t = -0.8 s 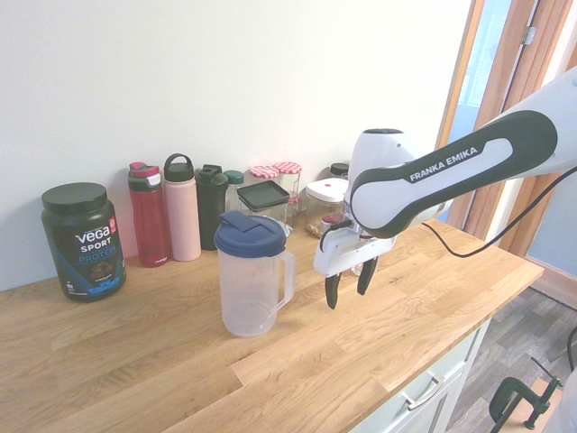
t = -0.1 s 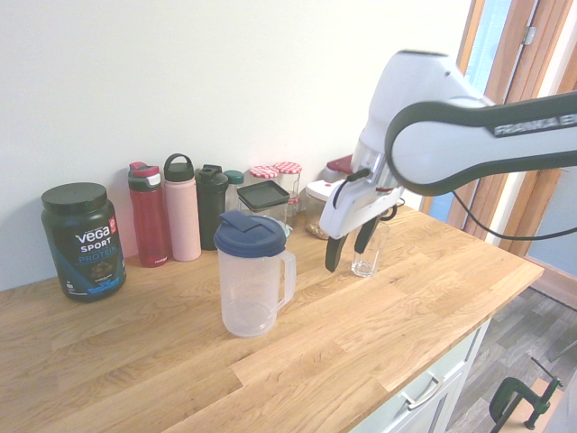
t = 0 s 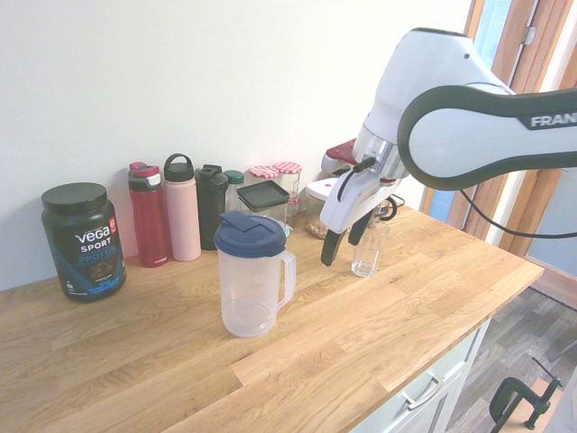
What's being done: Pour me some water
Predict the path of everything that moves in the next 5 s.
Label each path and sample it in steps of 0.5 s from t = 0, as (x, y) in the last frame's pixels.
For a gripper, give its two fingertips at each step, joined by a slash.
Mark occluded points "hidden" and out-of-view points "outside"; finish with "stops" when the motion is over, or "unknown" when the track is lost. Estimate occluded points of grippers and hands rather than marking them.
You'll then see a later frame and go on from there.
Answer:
clear pitcher with blue lid: (252, 274) (252, 274) (252, 274) (251, 273) (248, 272) (248, 270) (287, 248) (362, 230) (450, 216) (481, 204) (465, 201)
robot gripper: (325, 265)/(352, 244) (295, 277)/(323, 254) (267, 288)/(296, 263) (260, 288)/(285, 268) (264, 286)/(279, 273) (271, 282)/(277, 277) (313, 260)/(320, 254) (393, 238)/(399, 232) (482, 218)/(486, 215) (512, 196)/(512, 193) (490, 185)/(489, 183)

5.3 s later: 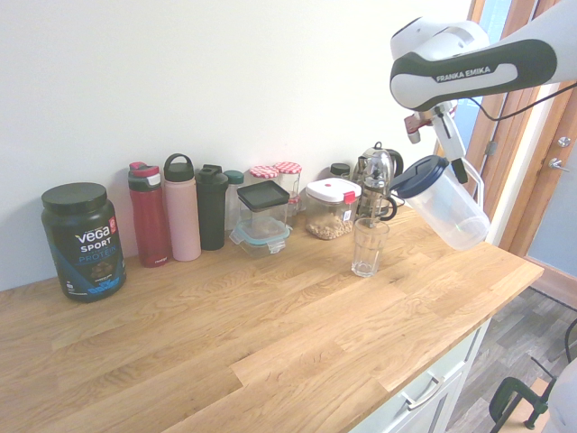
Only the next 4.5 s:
clear pitcher with blue lid: (443, 201) (427, 207) (426, 214) (429, 212) (442, 200) (432, 218) (325, 225) (281, 253) (259, 273) (257, 274)
robot gripper: (463, 183)/(462, 180) (447, 187)/(445, 185) (445, 193)/(442, 190) (449, 192)/(446, 189) (468, 180)/(466, 178) (467, 203)/(468, 200) (352, 224)/(358, 220) (304, 262)/(312, 257) (280, 286)/(290, 280) (277, 287)/(290, 277)

